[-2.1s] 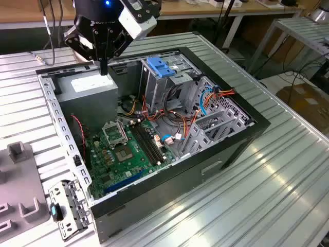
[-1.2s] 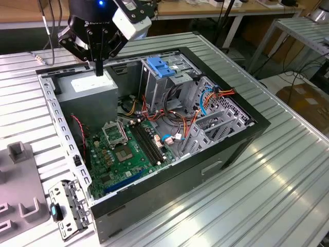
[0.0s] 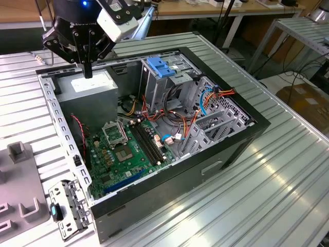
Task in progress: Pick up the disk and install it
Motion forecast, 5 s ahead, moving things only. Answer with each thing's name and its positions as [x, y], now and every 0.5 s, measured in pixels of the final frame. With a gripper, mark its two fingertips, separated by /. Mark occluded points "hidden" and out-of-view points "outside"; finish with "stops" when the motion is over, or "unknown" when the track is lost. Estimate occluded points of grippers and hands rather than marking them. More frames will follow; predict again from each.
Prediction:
gripper: [89, 76]/[88, 77] [84, 77]/[84, 77] [81, 78]/[81, 78] [79, 79]/[79, 79] [76, 79]/[76, 79] [74, 80]/[73, 80] [71, 80]/[71, 80] [69, 81]/[69, 81] [67, 81]/[67, 81] [65, 82]/[64, 82] [62, 82]/[62, 82]

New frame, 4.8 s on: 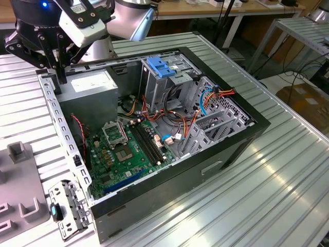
gripper: [63, 82]/[63, 82] [61, 82]/[61, 83] [58, 83]/[58, 83] [54, 84]/[54, 84] [50, 85]/[50, 85] [45, 86]/[45, 86] [40, 87]/[40, 87] [32, 89]/[32, 89] [26, 90]/[26, 90] stops

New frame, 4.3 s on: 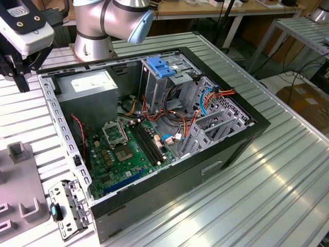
gripper: [26, 90]/[25, 90] [26, 90]/[25, 90] [24, 91]/[24, 91] [20, 91]/[20, 91] [15, 93]/[14, 93] [10, 94]/[10, 94] [5, 95]/[5, 95] [0, 96]/outside outside outside outside

